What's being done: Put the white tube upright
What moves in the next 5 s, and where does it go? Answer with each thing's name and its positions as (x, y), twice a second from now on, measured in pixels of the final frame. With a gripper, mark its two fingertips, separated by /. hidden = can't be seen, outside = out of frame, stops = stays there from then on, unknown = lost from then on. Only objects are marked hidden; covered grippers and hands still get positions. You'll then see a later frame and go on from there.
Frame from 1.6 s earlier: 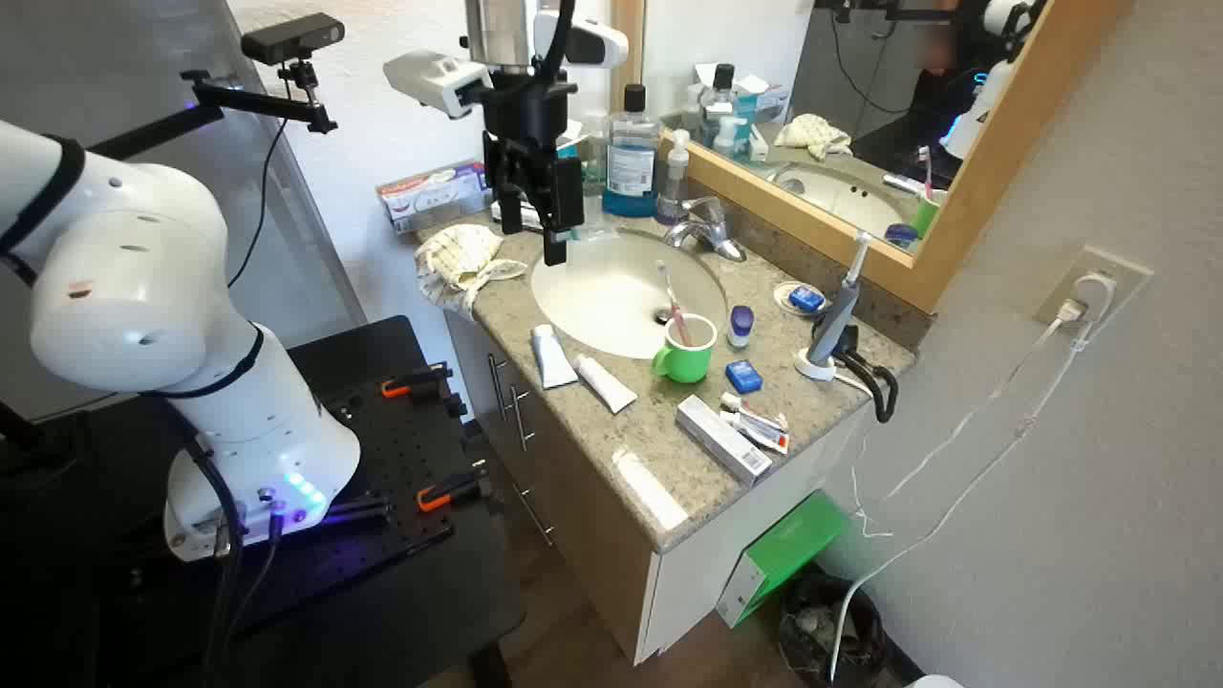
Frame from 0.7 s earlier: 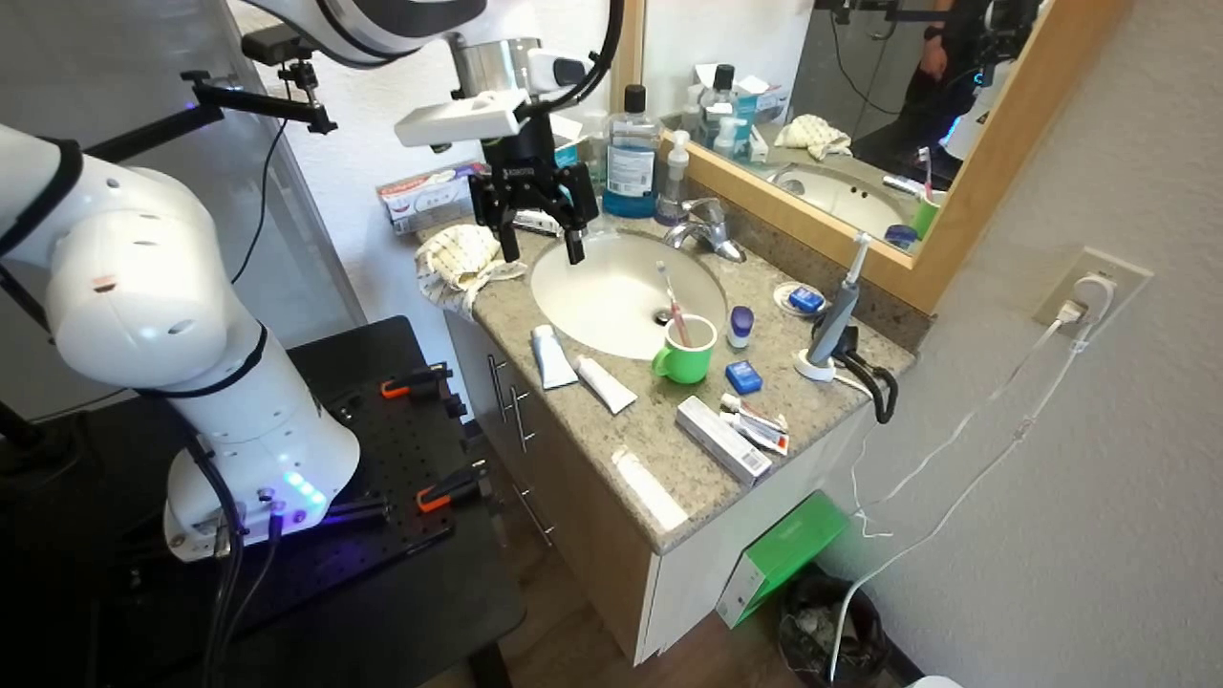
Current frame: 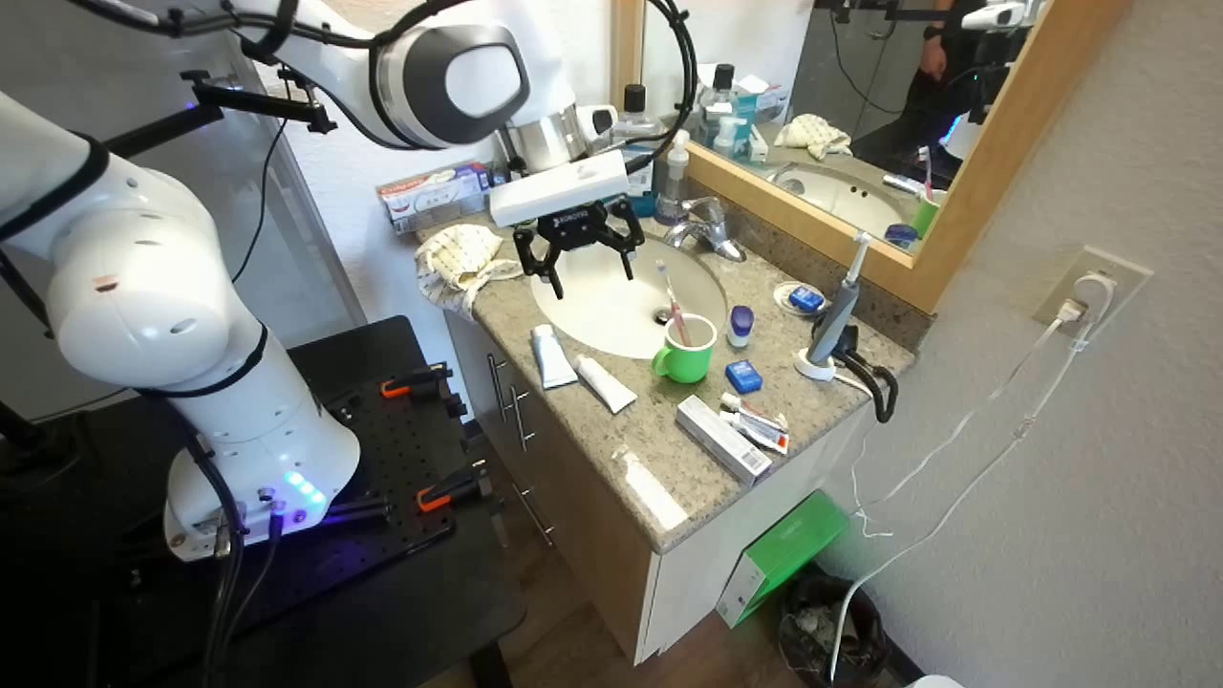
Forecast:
white tube: (604, 382) (604, 382) (604, 382) (604, 382) (604, 382) (604, 382) (608, 387) (617, 395) (626, 404) (632, 402) (623, 384)
gripper: (628, 275)/(565, 294) (628, 287)/(566, 307) (619, 292)/(560, 313) (611, 315)/(559, 339) (616, 332)/(571, 357) (621, 350)/(578, 373) (617, 369)/(582, 387) (614, 376)/(601, 383) (626, 399)/(614, 403) (639, 408)/(627, 411) (630, 397)/(618, 399)

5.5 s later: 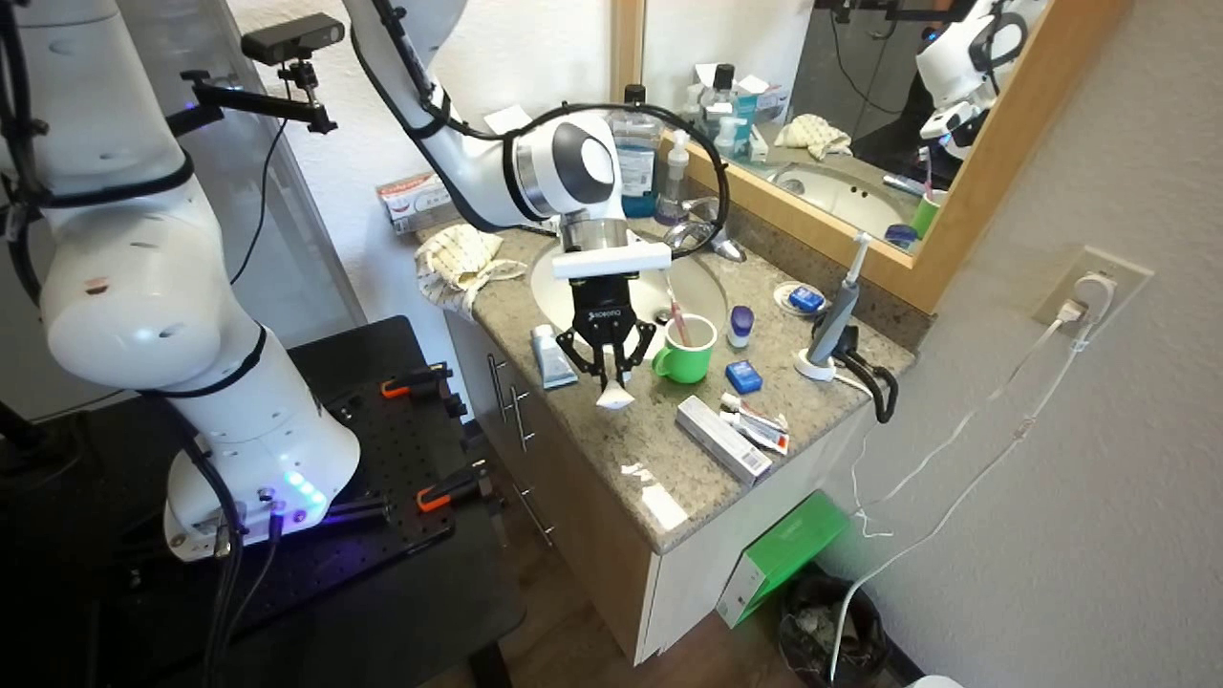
white tube: (613, 386) (617, 384) (637, 405) (656, 431) (657, 424) (659, 415) (646, 394) (637, 380) stops
gripper: (621, 399)/(608, 401) (621, 392)/(609, 394) (647, 419)/(636, 421) (660, 435)/(649, 437) (660, 434)/(648, 436) (666, 420)/(655, 423) (654, 403)/(643, 407) (640, 386)/(629, 390) (644, 392)/(633, 395) (647, 400)/(637, 403) (637, 399)/(627, 403)

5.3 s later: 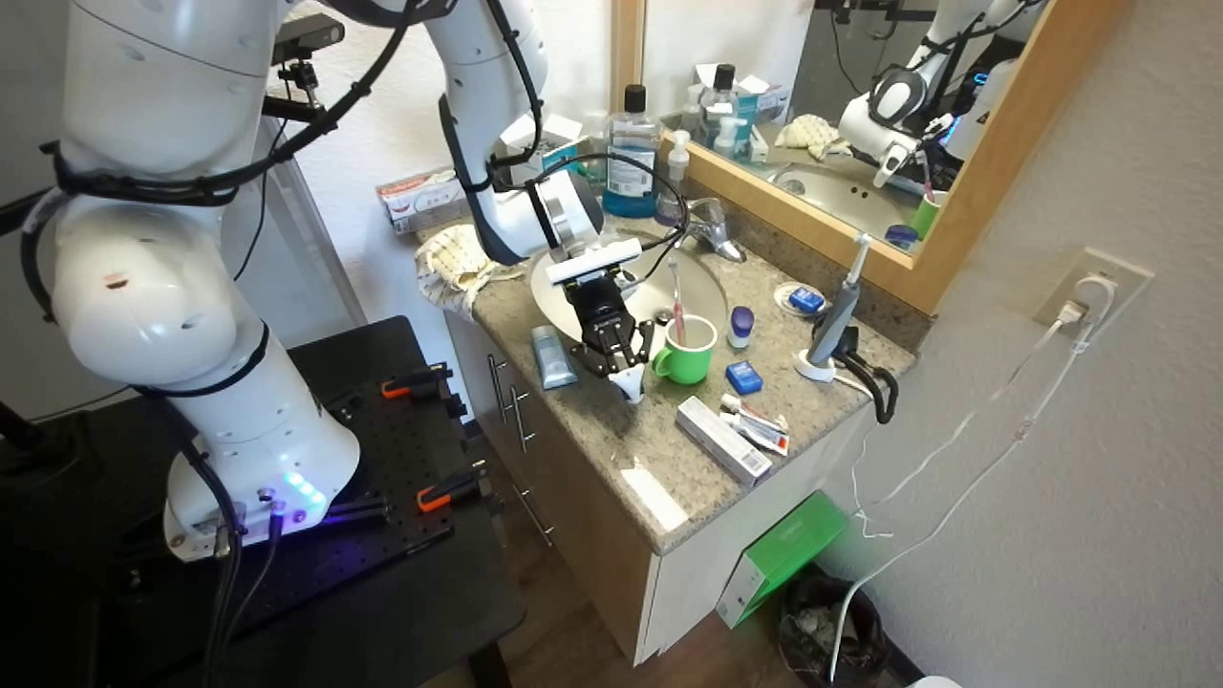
gripper: (639, 393)/(628, 397) (644, 383)/(633, 387) (648, 383)/(637, 387) (648, 387)/(637, 390) (646, 390)/(636, 393) (645, 389)/(635, 392) (649, 384)/(632, 389) (651, 382)/(633, 387) (661, 375)/(621, 386) stops

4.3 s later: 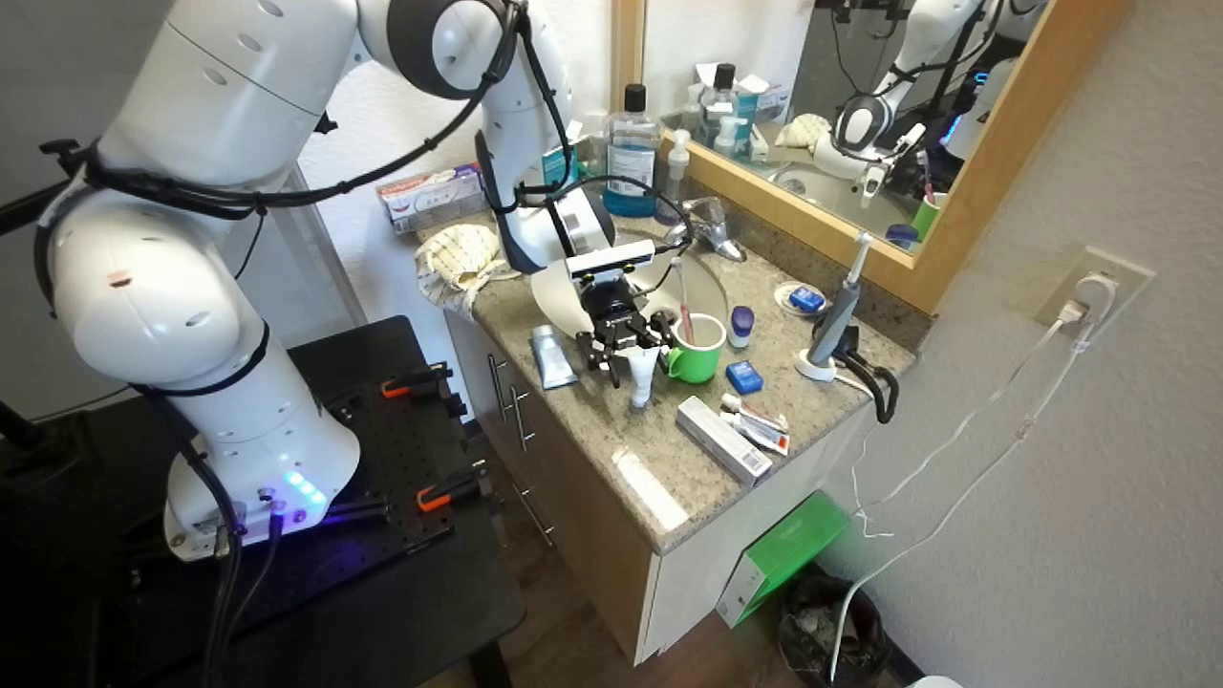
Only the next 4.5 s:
gripper: (663, 373)/(618, 385) (658, 371)/(623, 382) (661, 355)/(607, 373) (656, 347)/(603, 369) (649, 338)/(604, 366) (637, 321)/(602, 355) (625, 302)/(598, 334) (609, 273)/(586, 300) (568, 230)/(548, 248) (564, 199)/(547, 215)

